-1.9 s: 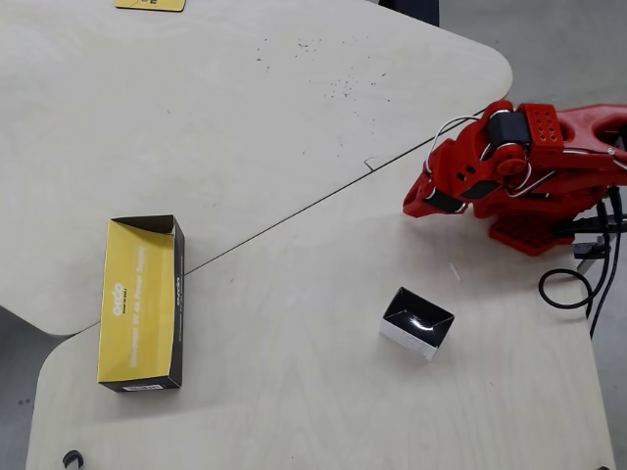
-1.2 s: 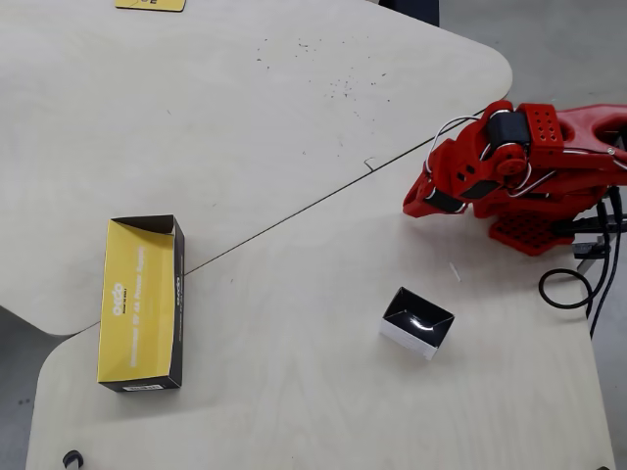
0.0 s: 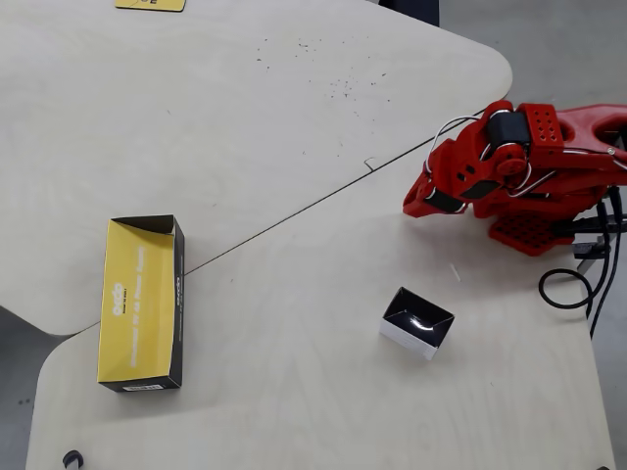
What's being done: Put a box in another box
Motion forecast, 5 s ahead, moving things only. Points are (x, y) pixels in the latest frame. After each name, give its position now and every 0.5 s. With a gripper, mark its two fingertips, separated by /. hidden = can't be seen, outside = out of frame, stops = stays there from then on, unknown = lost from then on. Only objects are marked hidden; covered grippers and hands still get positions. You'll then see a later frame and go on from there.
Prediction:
small black and white box: (417, 323) (417, 323) (417, 323) (417, 323) (417, 323) (417, 323) (417, 323) (417, 323) (417, 323) (417, 323) (417, 310)
gripper: (406, 210)/(406, 210) (406, 210)/(406, 210) (406, 210)/(406, 210) (406, 210)/(406, 210) (376, 200)/(375, 211) (348, 157)/(316, 172) (366, 198)/(326, 232) (410, 259)/(378, 309) (425, 277)/(391, 334) (426, 298)/(397, 355) (419, 291)/(403, 319)

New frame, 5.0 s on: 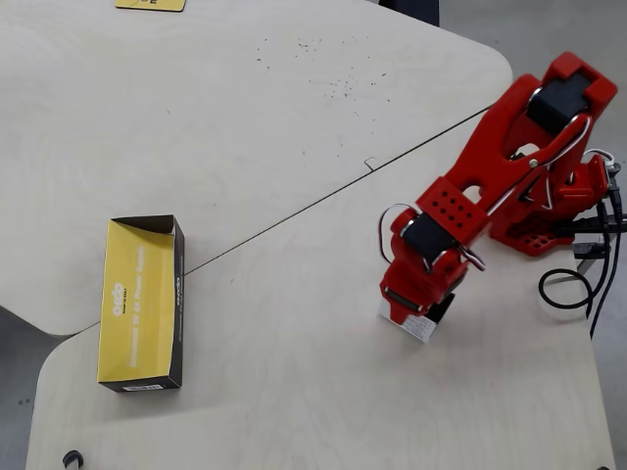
small black and white box: (417, 308) (306, 262) (194, 258) (149, 266) (156, 281) (150, 297) stops
gripper: (417, 288)/(401, 316) (302, 243)/(276, 259) (200, 249)/(169, 255) (152, 261)/(124, 265) (168, 275)/(136, 283) (188, 269)/(143, 289) (355, 207)/(343, 227) (407, 201)/(407, 201) stops

